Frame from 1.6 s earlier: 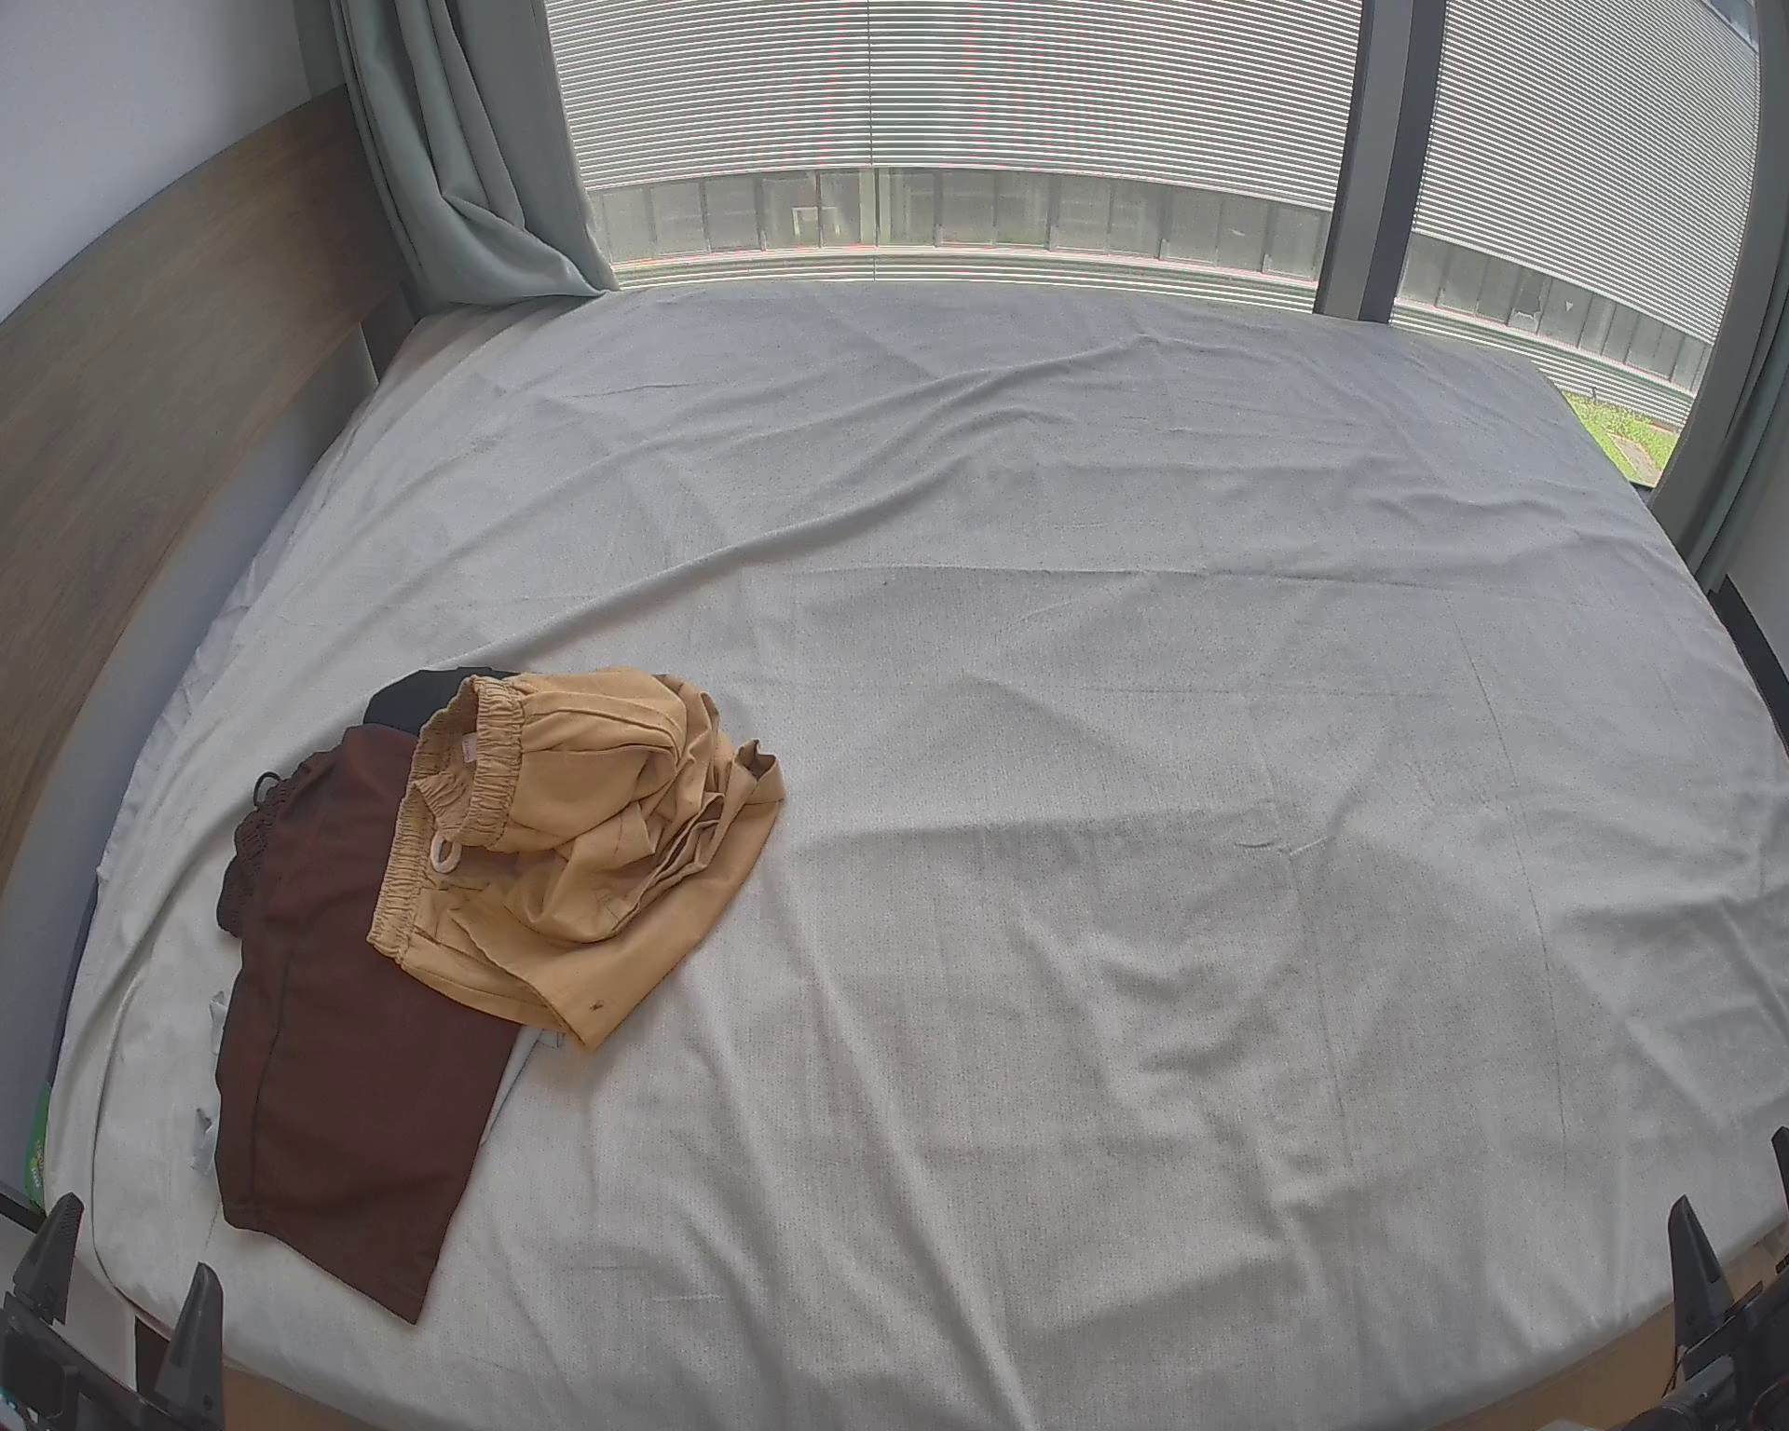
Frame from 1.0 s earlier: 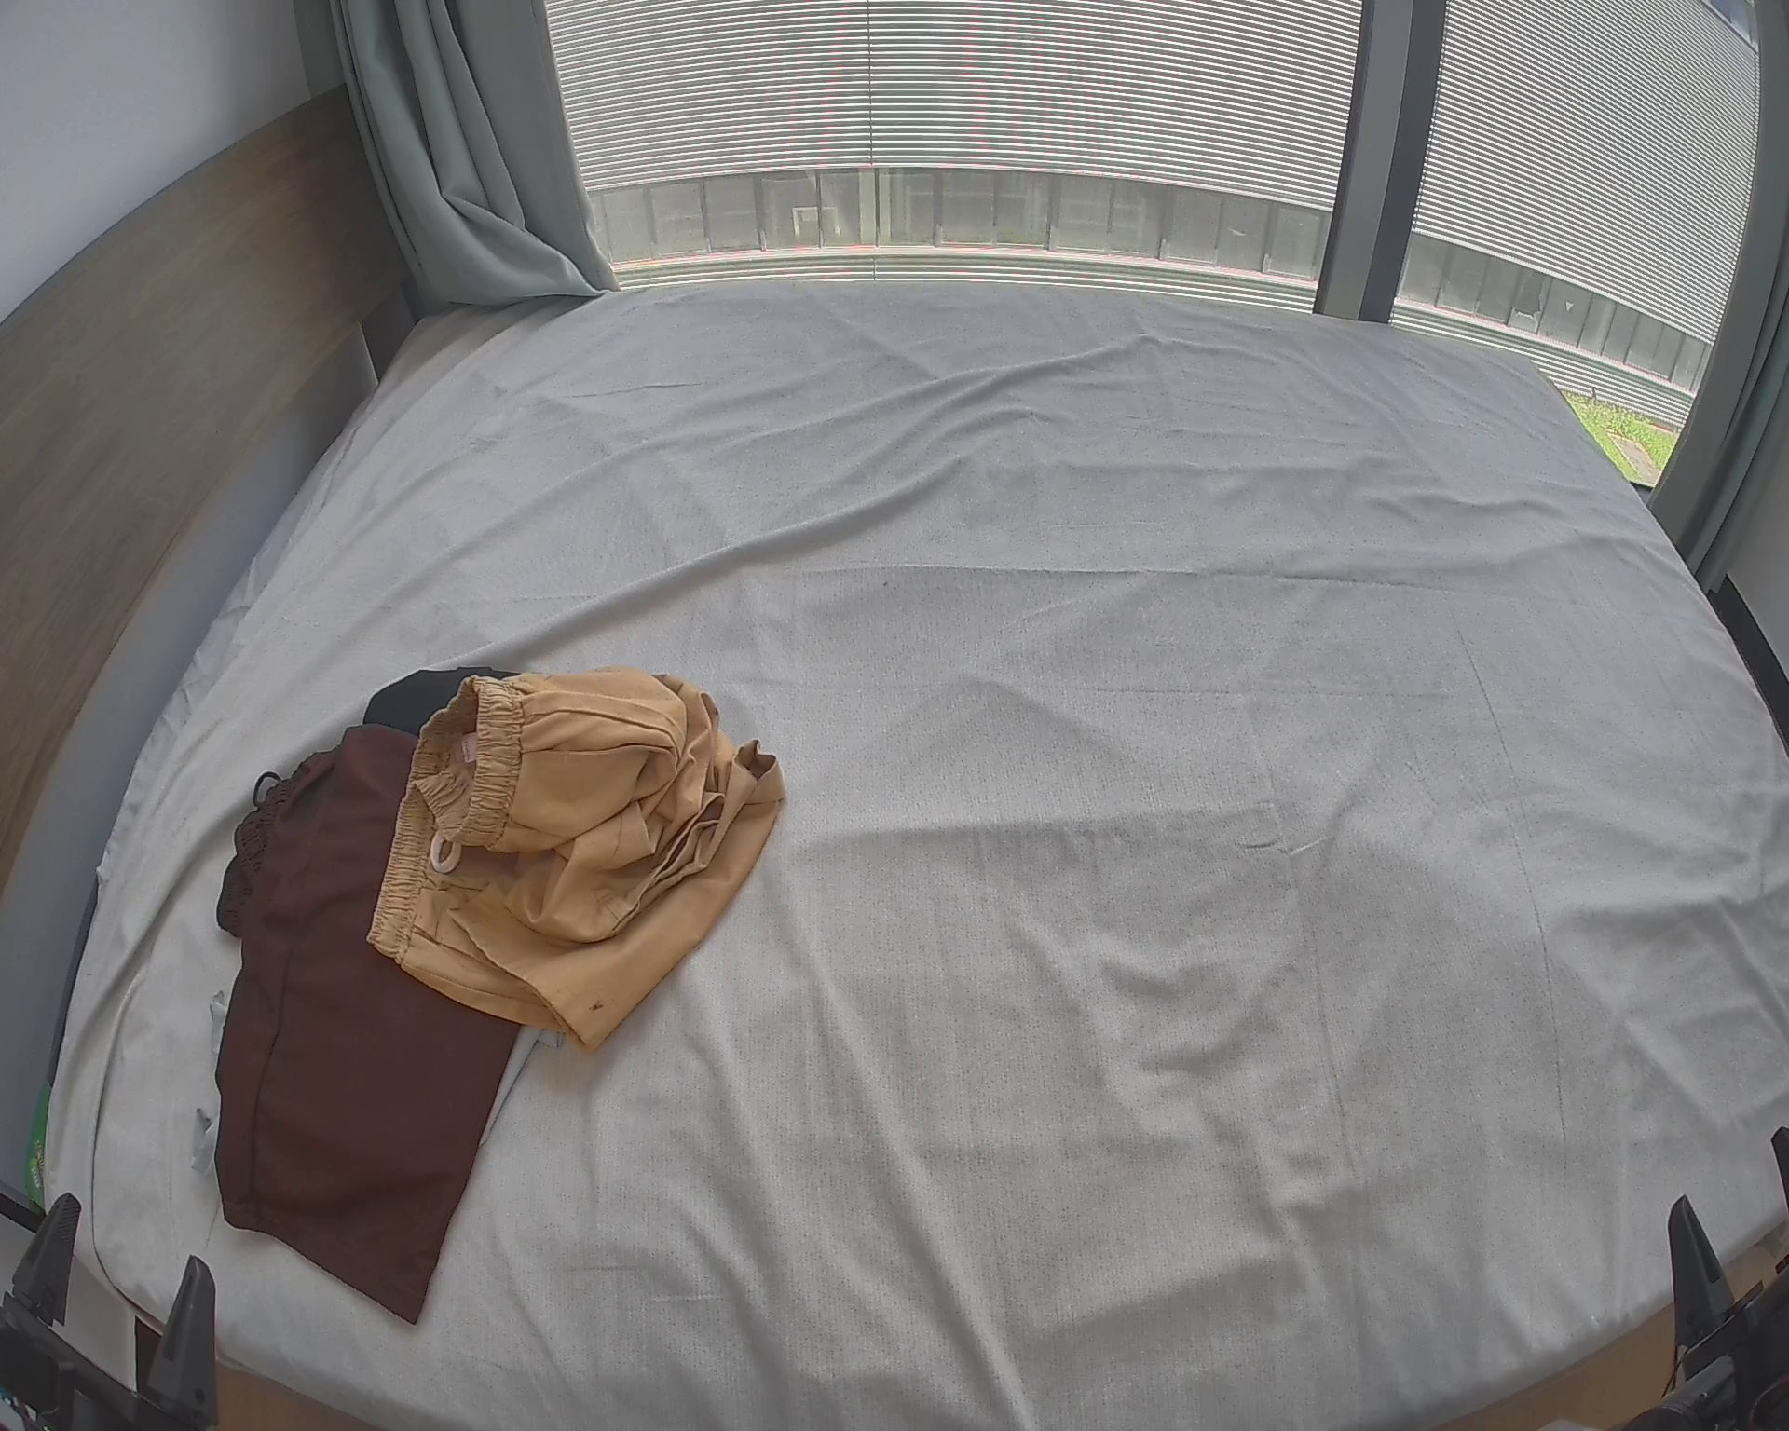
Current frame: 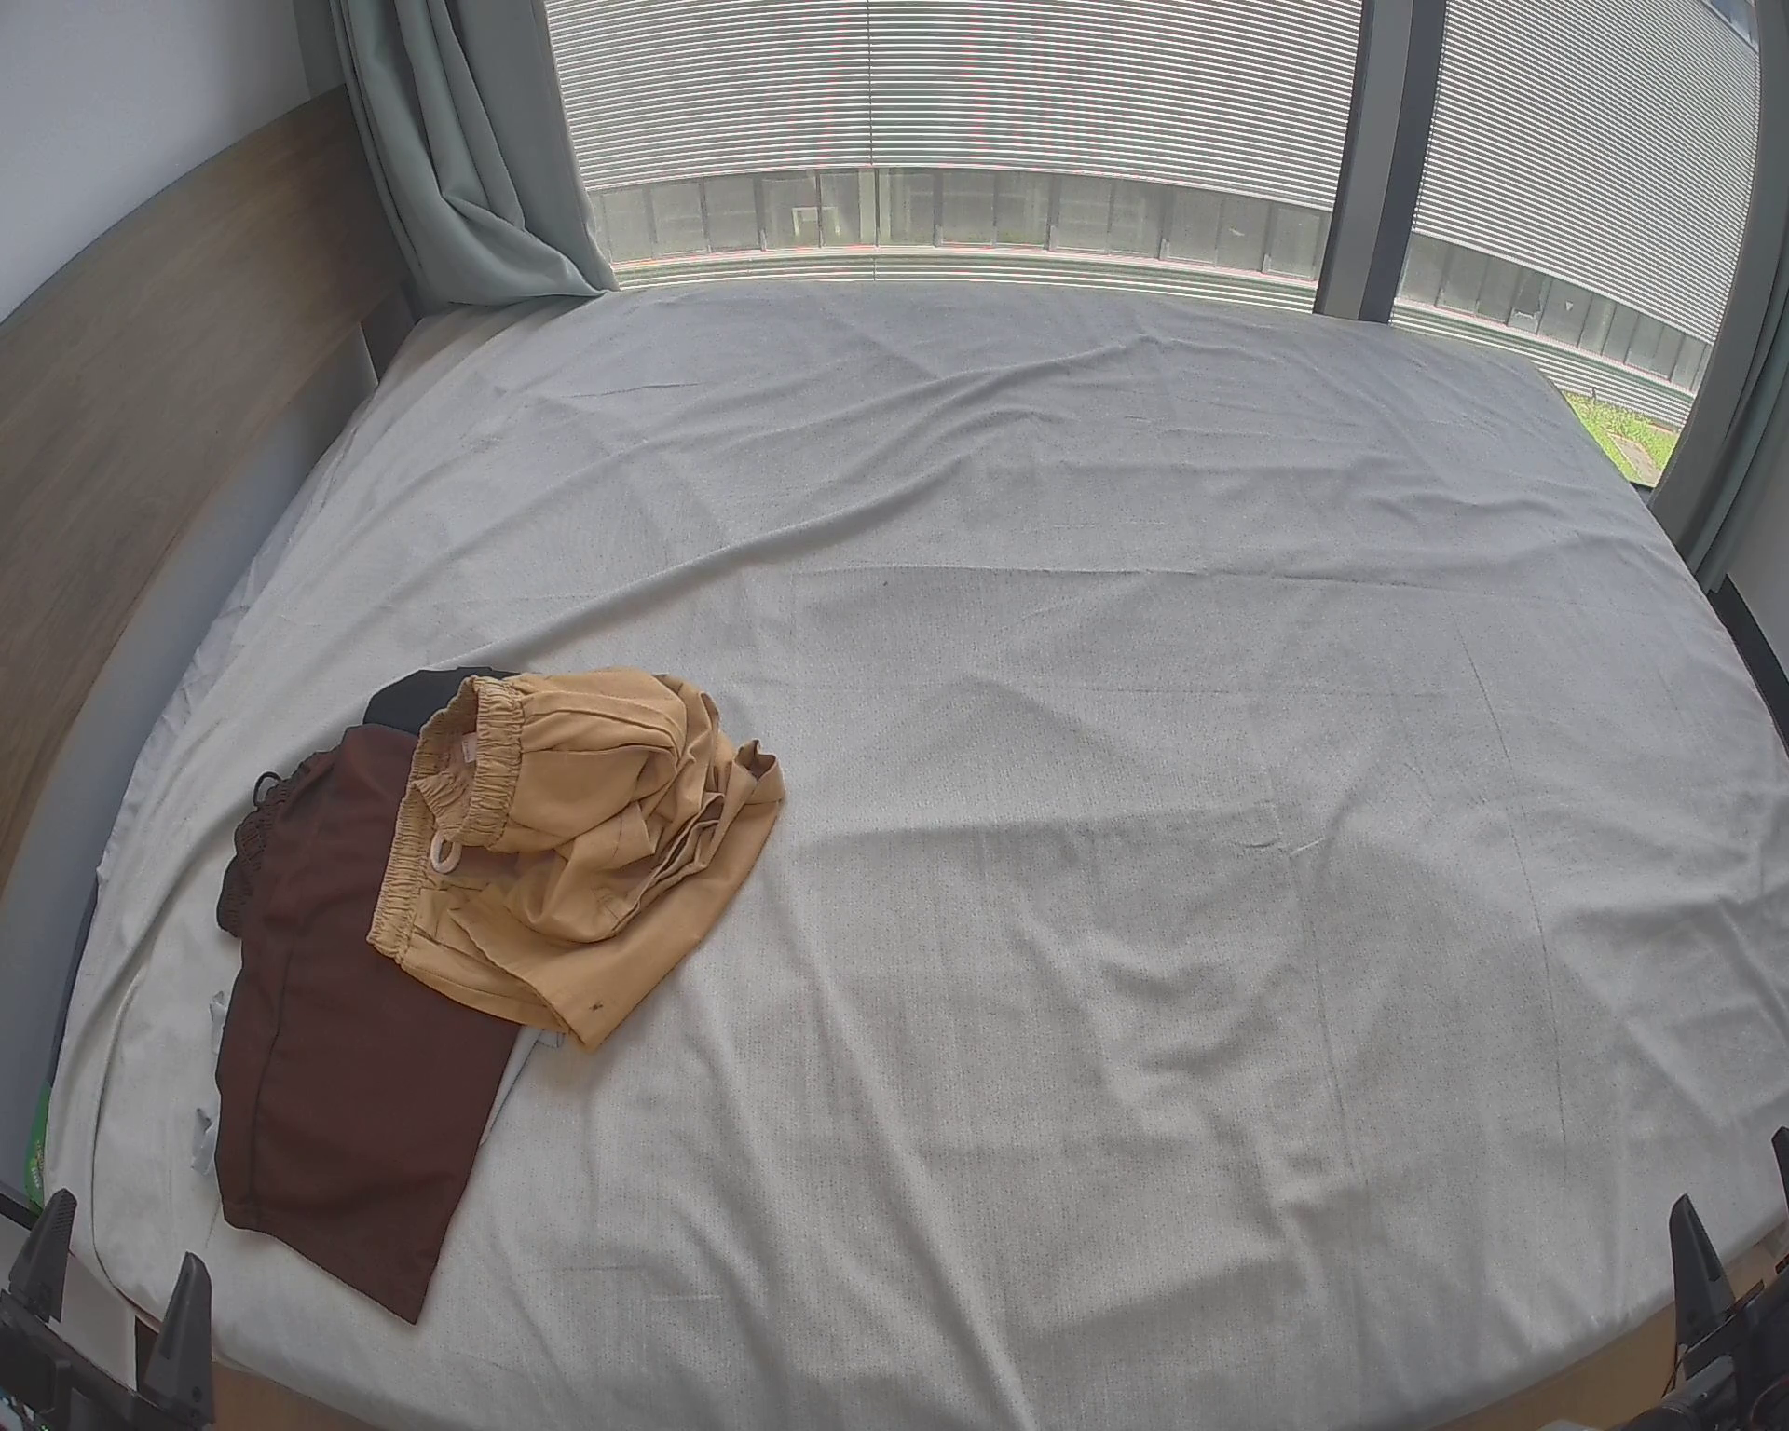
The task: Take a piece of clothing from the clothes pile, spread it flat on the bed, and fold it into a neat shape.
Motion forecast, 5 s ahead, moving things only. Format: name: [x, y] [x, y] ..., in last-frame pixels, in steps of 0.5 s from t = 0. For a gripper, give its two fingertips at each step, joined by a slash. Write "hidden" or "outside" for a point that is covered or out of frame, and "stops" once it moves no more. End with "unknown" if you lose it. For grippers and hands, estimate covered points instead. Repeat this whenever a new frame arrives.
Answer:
robot's left gripper: [75, 1196]/[196, 1260] outside/[100, 1177] [40, 1079]/[140, 1152] [101, 1030]/[186, 1080] [177, 955]/[260, 990] [216, 858]/[302, 860] [284, 817]/[369, 809] [320, 794]/[404, 776] [350, 768]/[435, 744] [401, 739]/[486, 719] [440, 743]/[524, 722]

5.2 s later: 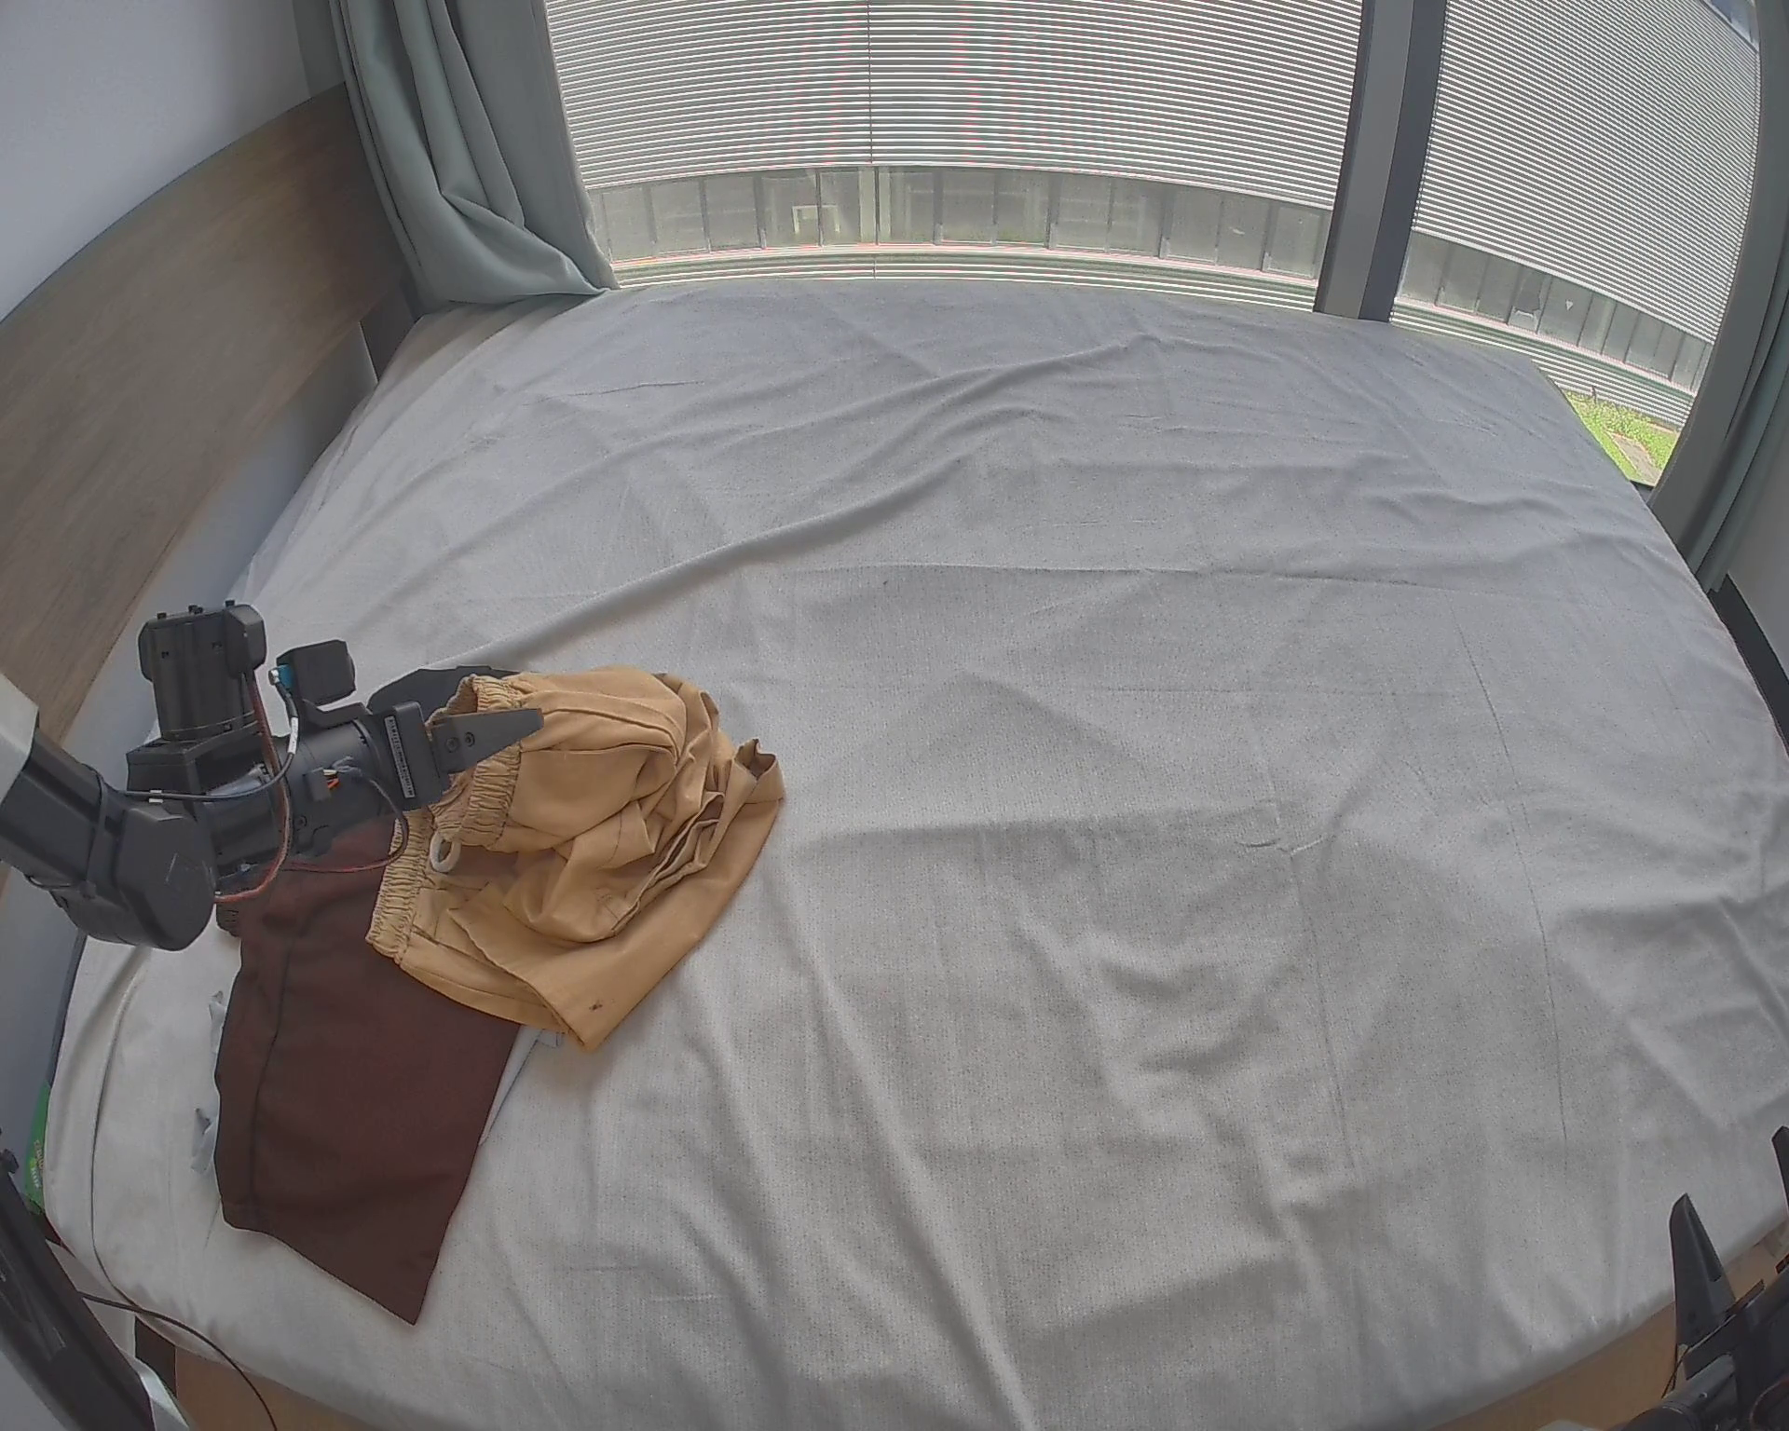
tan drawstring shorts: [570, 844] [570, 842] [570, 843] [570, 844] [570, 844] [573, 845] [576, 846] [579, 840] [581, 830] [607, 841] [630, 848]
robot's left gripper: [457, 744]/[541, 723] [511, 747]/[595, 731] [498, 737]/[581, 719] [464, 723]/[544, 702] [501, 738]/[583, 722] [543, 746]/[565, 743] [553, 742]/[557, 741] [522, 734]/[525, 730] [483, 711]/[486, 708] [541, 721]/[545, 718] [596, 703]/[600, 698]

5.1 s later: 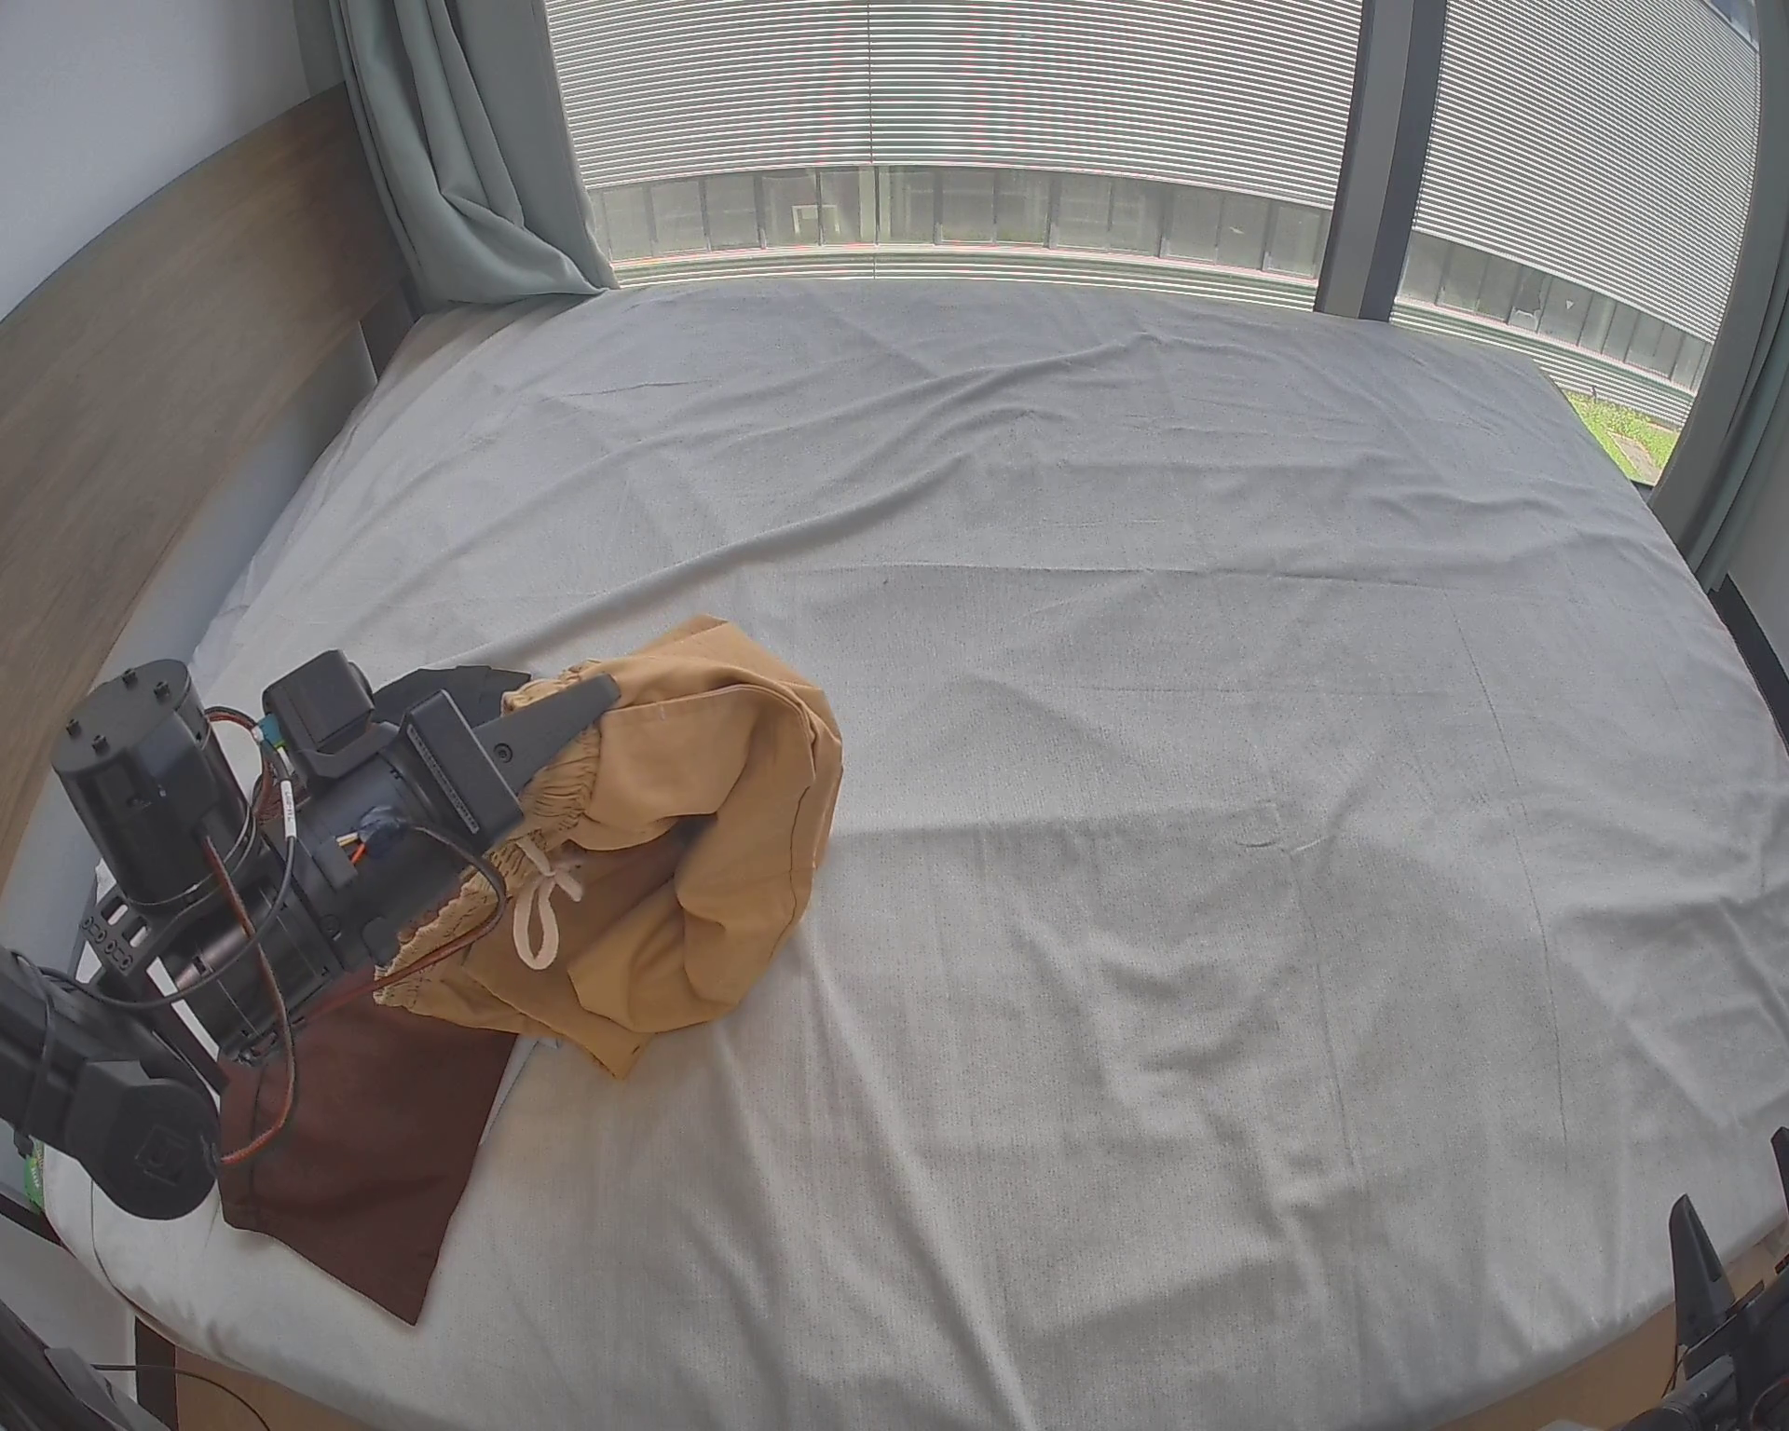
tan drawstring shorts: [635, 850] [707, 873] [815, 900] [901, 935] [1035, 953] [1183, 967] [1329, 918] [1155, 928] [1061, 945] [1023, 957] [995, 968]
robot's left gripper: [606, 698]/[610, 694] [694, 674]/[699, 667] [864, 652]/[871, 645] [1043, 722]/[1051, 716] [1222, 765]/[1232, 760] [1425, 675]/[1435, 668] [1523, 306]/[1529, 291] [1189, 555]/[1197, 547] [989, 661]/[996, 655] [831, 682]/[836, 677] [720, 746]/[725, 742]

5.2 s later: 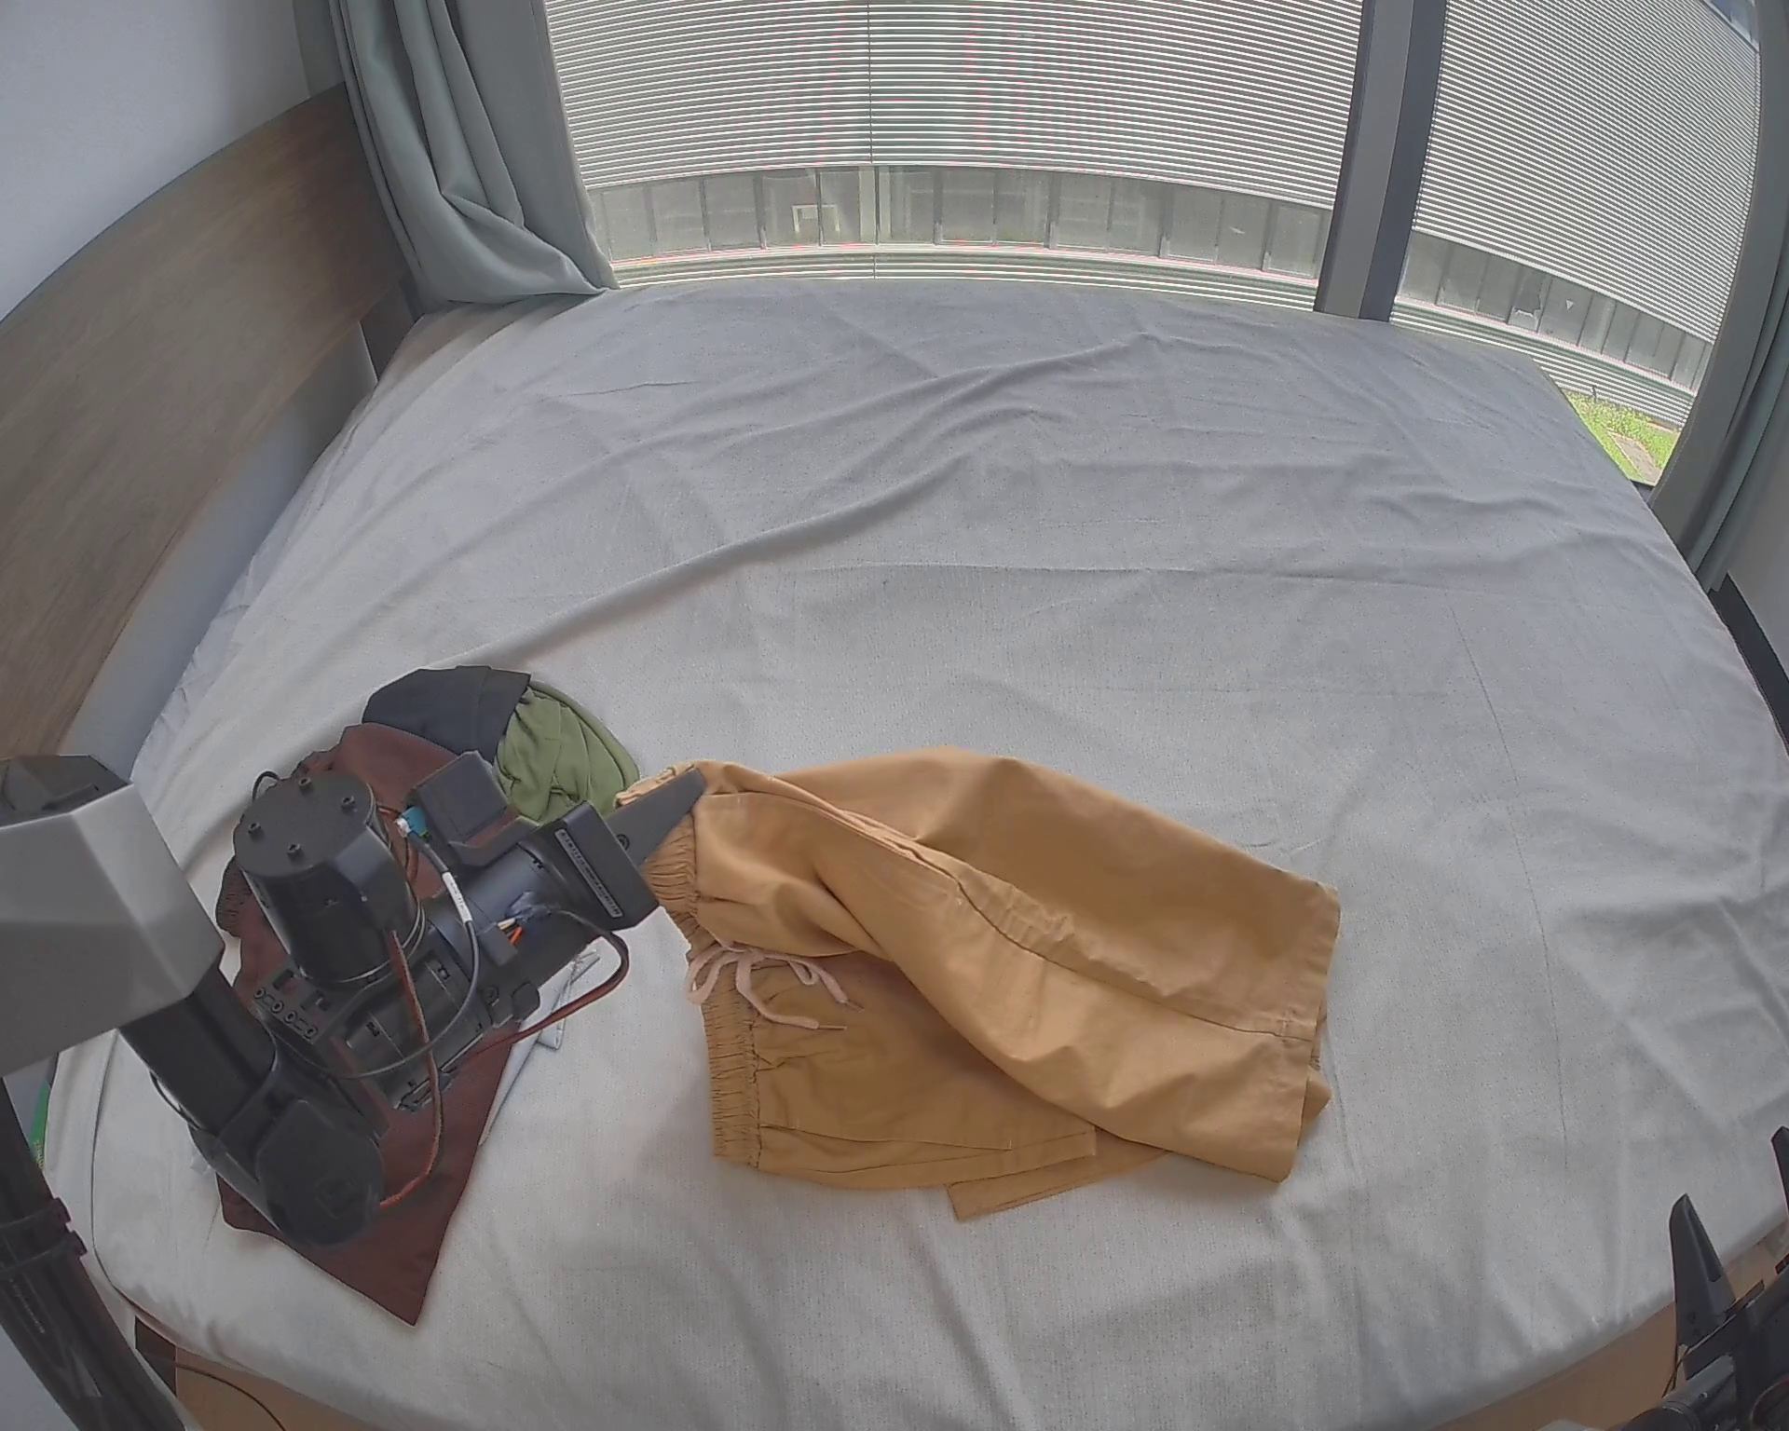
robot's left gripper: [691, 786]/[697, 784] [626, 801]/[632, 798] [624, 808]/[630, 806] [621, 802]/[627, 800] [620, 797]/[625, 795] stops
robot's right gripper: [1684, 1198]/[1778, 1132] [1683, 1199]/[1778, 1132] [1683, 1199]/[1778, 1132] [1760, 1127]/outside [1728, 1043]/outside [1654, 1001]/[1739, 942] [1555, 1003]/[1631, 938] [1488, 981]/[1558, 924] [1429, 933]/[1486, 915] [1348, 868]/[1402, 875] [1284, 882]/[1343, 893]

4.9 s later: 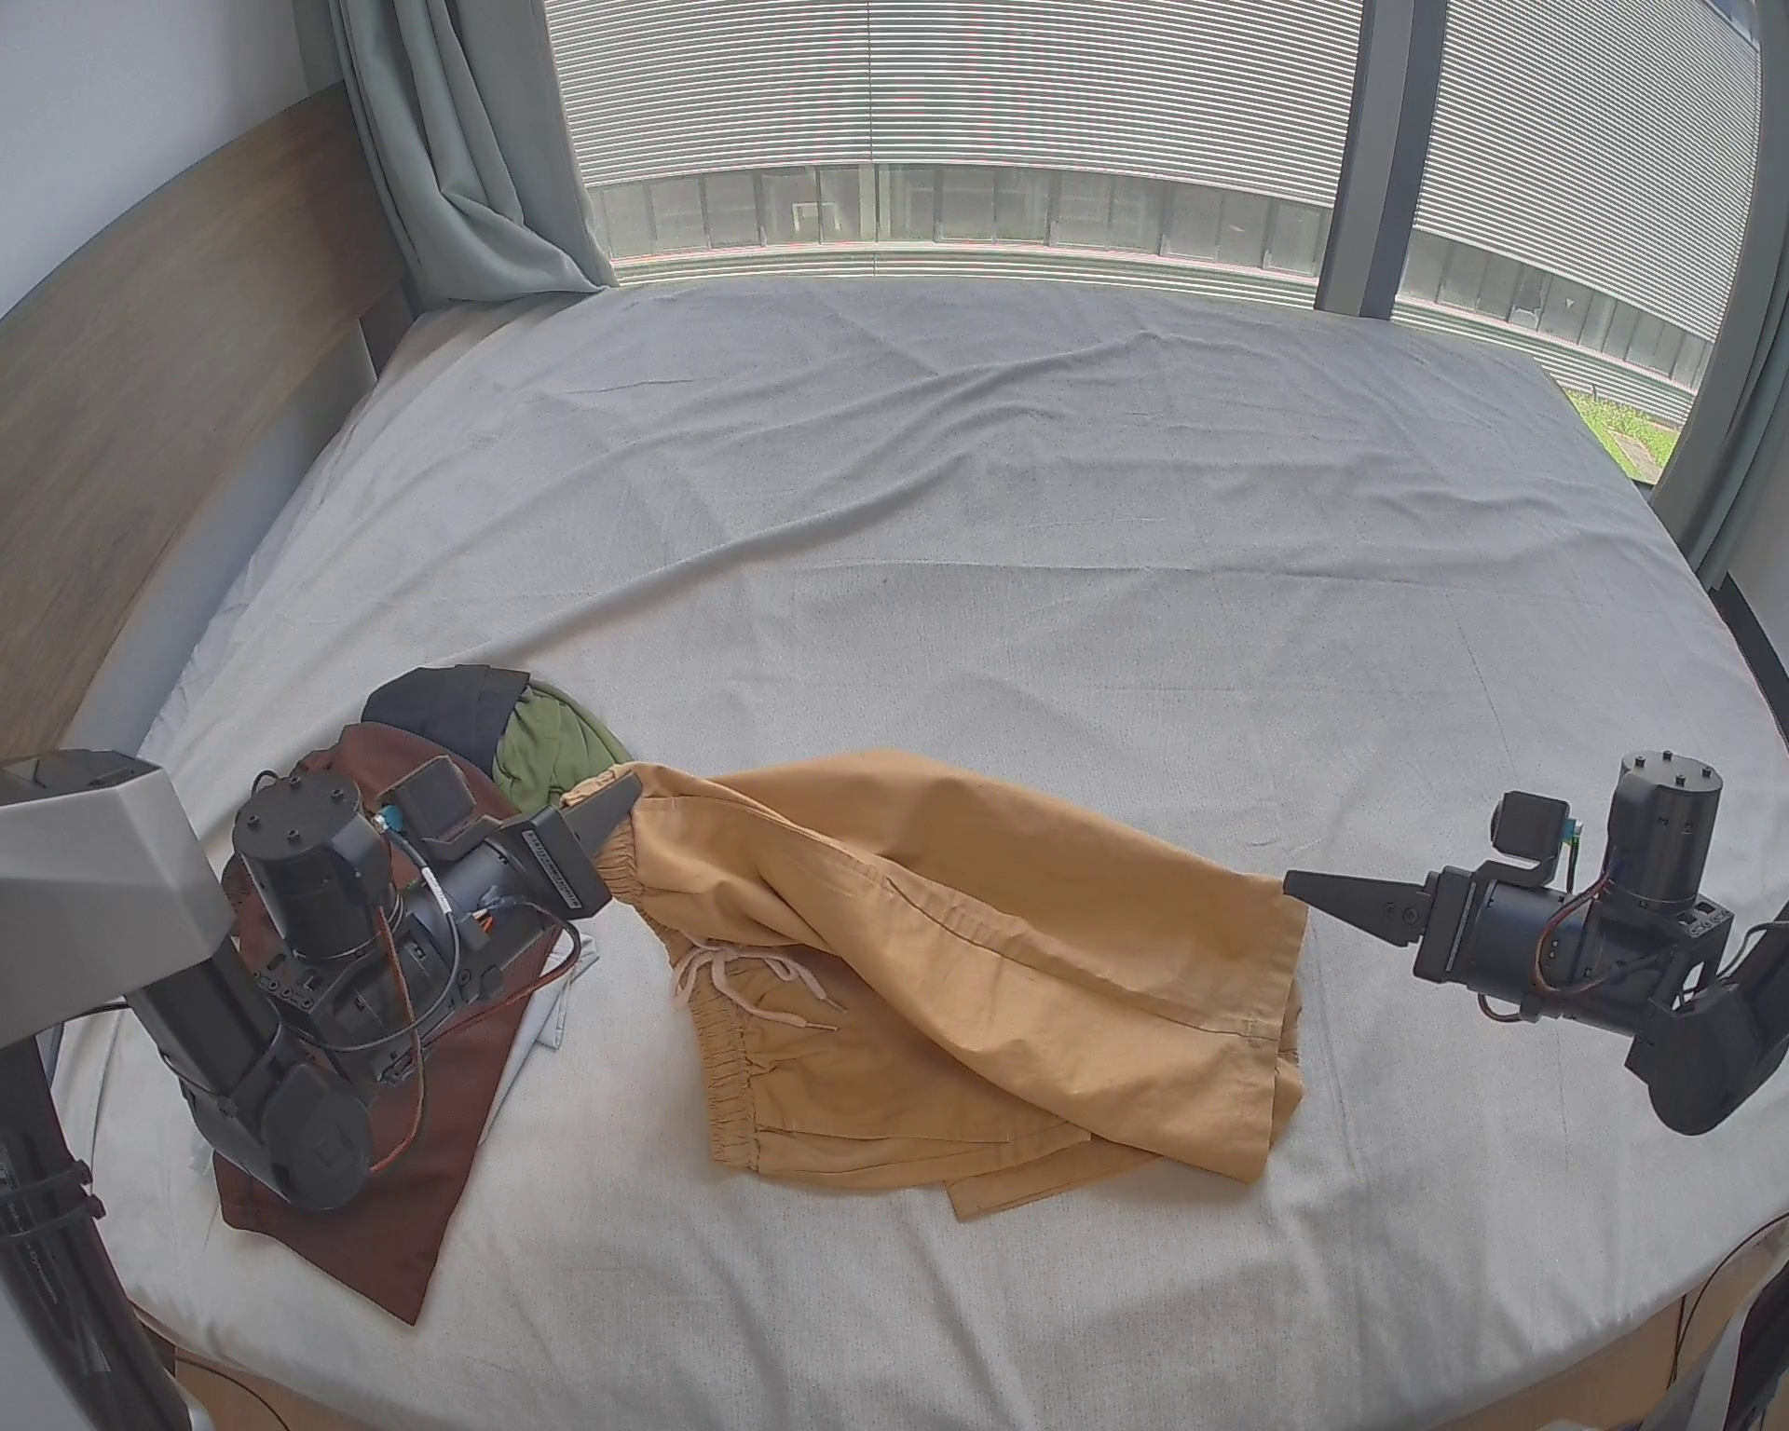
robot's right gripper: [1290, 876]/[1349, 886] [1258, 910]/[1323, 923] [1241, 963]/[1311, 976] [1220, 998]/[1291, 1010] [1178, 996]/[1244, 1015] [1178, 1001]/[1219, 1011] [1214, 1006]/[1216, 1006] [1221, 1003]/[1227, 1005] [1155, 1020]/[1206, 1028] [1132, 1036]/[1185, 1042] [1121, 1050]/[1176, 1054]

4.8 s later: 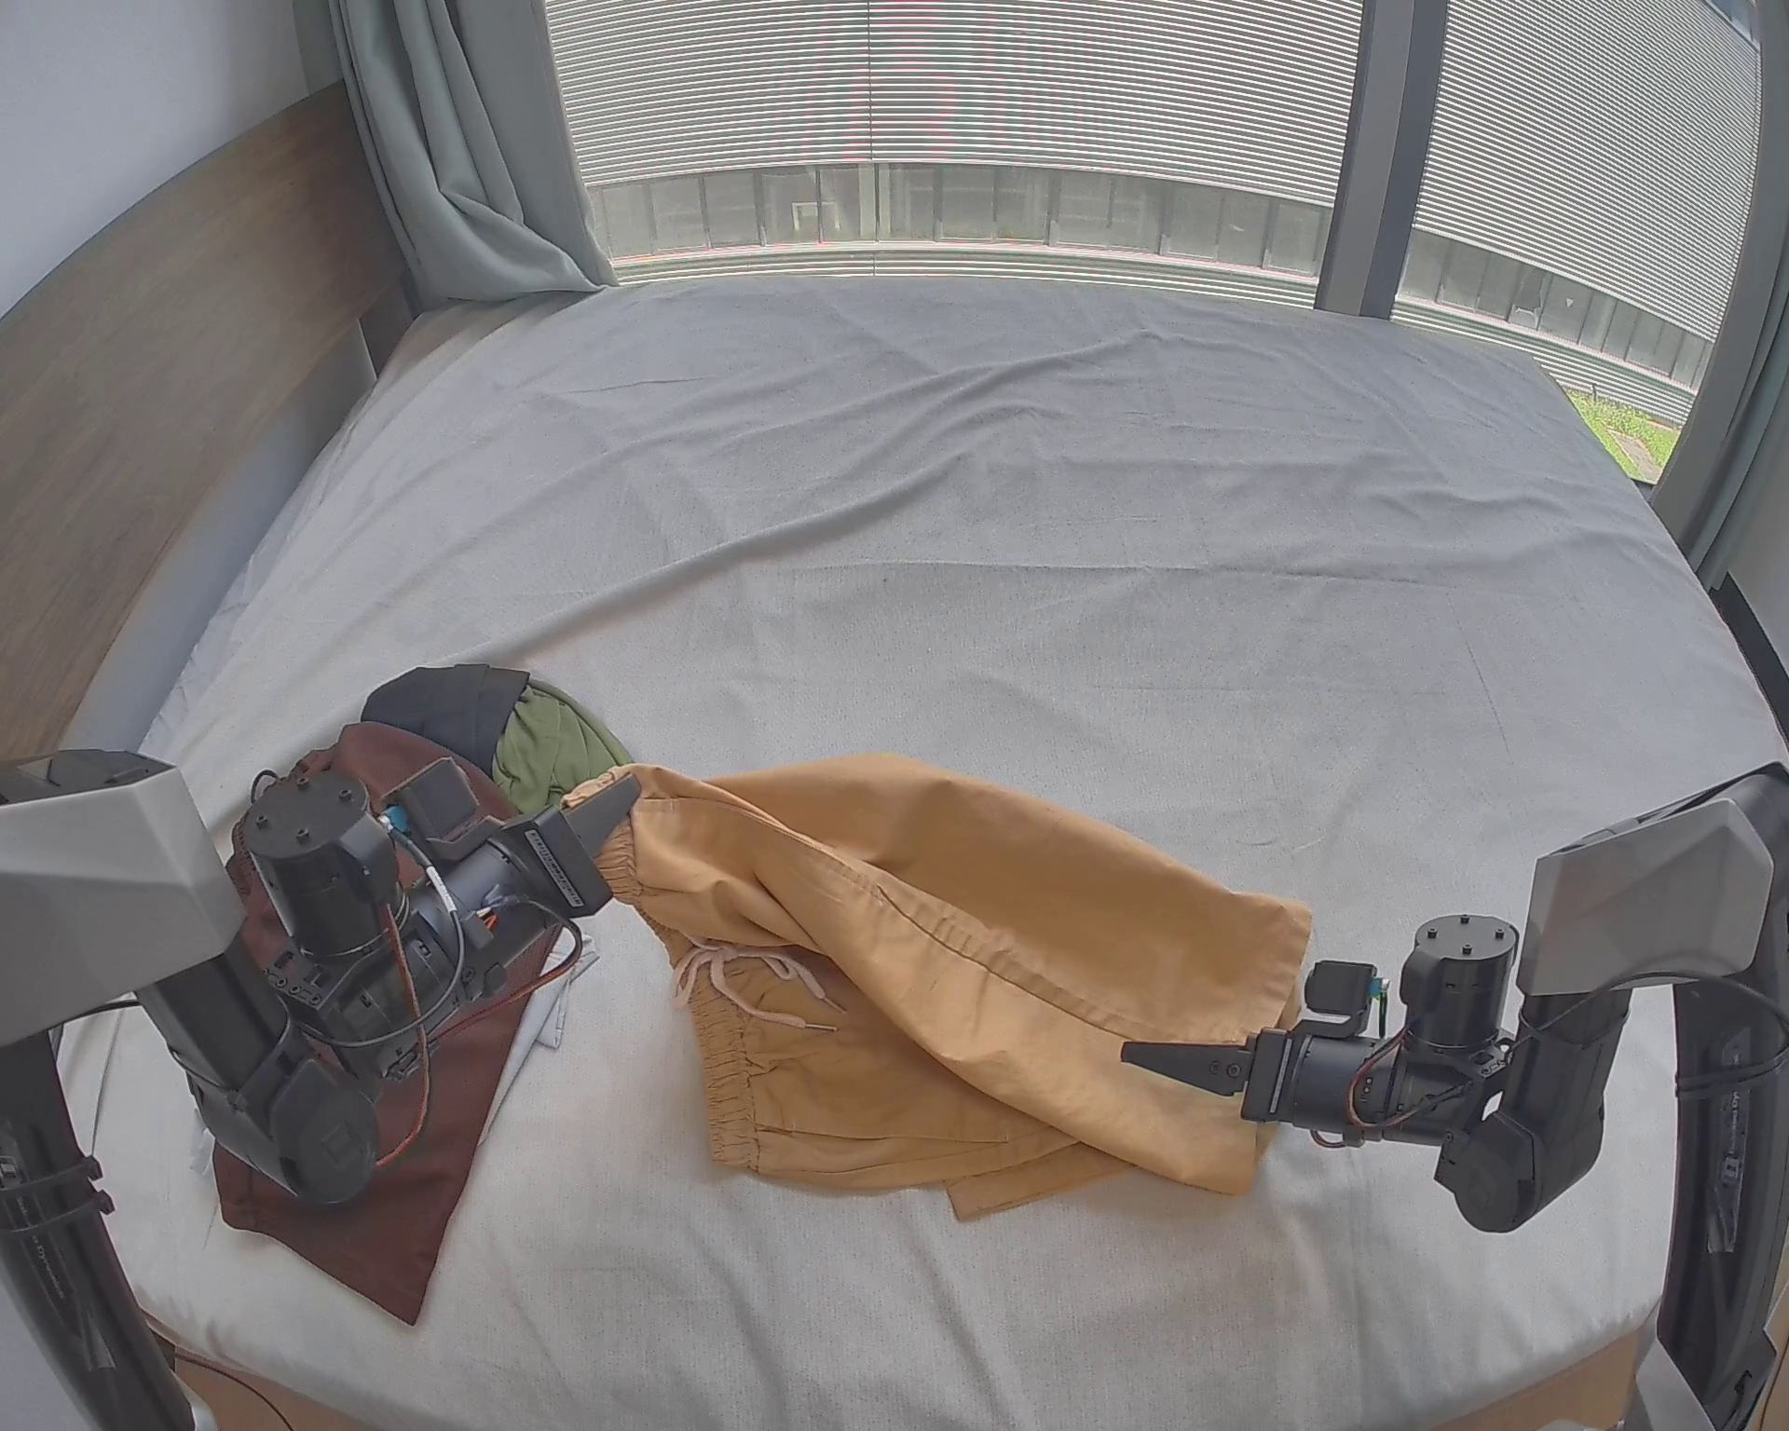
tan drawstring shorts: [953, 973] [949, 971] [939, 953] [925, 922] [925, 894] [911, 886] [914, 869] [903, 858] stops
robot's left gripper: [629, 791]/[635, 789] [630, 790]/[636, 788] [624, 738]/[629, 736] [597, 672]/[602, 670] [580, 633]/[584, 632] [538, 625]/[541, 624] [510, 626]/[514, 626] [489, 620]/[492, 619] [492, 624]/[495, 624] [507, 620]/[511, 619] [529, 612]/[533, 611]
robot's right gripper: [1127, 1045]/[1181, 1050] [1141, 1050]/[1155, 1051] [1162, 988]/[1165, 988] [1206, 891]/[1208, 891] [1256, 802]/[1257, 803] [1285, 757]/[1286, 758] [1328, 713]/[1329, 714] [1356, 692]/[1357, 693] [1342, 700]/[1343, 701] [1326, 661]/[1327, 662] [1300, 623]/[1301, 624]

